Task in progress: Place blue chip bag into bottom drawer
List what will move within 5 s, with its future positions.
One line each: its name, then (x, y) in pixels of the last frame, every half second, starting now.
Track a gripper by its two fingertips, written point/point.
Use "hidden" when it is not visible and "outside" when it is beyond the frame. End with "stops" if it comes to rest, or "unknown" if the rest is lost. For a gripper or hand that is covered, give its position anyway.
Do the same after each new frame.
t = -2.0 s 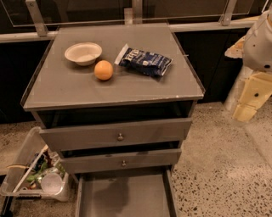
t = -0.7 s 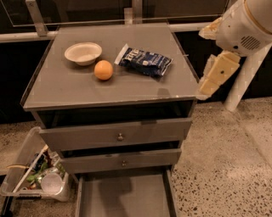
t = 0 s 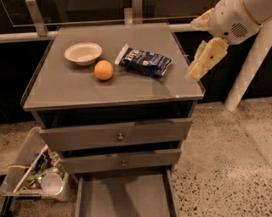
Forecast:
robot gripper: (190, 81)/(190, 69) (176, 76)/(177, 65) (163, 71)/(165, 60) (153, 68)/(155, 58) (148, 71)/(150, 61) (143, 75)/(146, 64) (142, 80)/(145, 67) (141, 76)/(145, 64) (142, 71)/(145, 62) (142, 70)/(145, 61) (142, 68)/(145, 61)

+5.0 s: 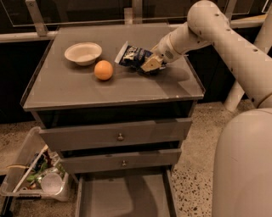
blue chip bag: (141, 59) (140, 57) (143, 52) (150, 52) (163, 62) (167, 80) (166, 103) (161, 117) (156, 131) (142, 153) (138, 163)
robot gripper: (142, 68)/(145, 61) (142, 66)/(145, 59) (145, 62)/(148, 55) (153, 64)/(156, 55) (167, 75)/(169, 65) (172, 94)/(174, 81) (171, 117)/(173, 103) (165, 129)/(168, 117) (160, 142)/(163, 130) (146, 161)/(149, 150) (142, 172)/(145, 161)

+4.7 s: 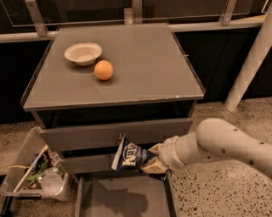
blue chip bag: (138, 159) (138, 165) (143, 165) (150, 163) (149, 168) (145, 176) (145, 181) (147, 182) (145, 184) (142, 186) (140, 187)
robot gripper: (142, 168)/(145, 156) (143, 174)/(145, 163) (147, 174)/(149, 164) (153, 172)/(156, 161) (153, 176)/(155, 166) (148, 183)/(151, 173) (148, 188)/(150, 177) (150, 189)/(150, 179) (148, 191)/(149, 180) (145, 192)/(146, 183) (143, 193)/(144, 184)

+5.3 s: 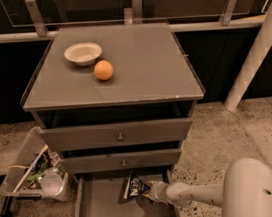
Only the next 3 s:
blue chip bag: (139, 188) (138, 190) (137, 194) (135, 197) stops
robot gripper: (142, 194)/(144, 185) (141, 196)/(142, 187) (140, 199)/(140, 189) (138, 202)/(139, 192) (138, 203)/(139, 192) (137, 204)/(138, 192) (136, 210)/(139, 189)

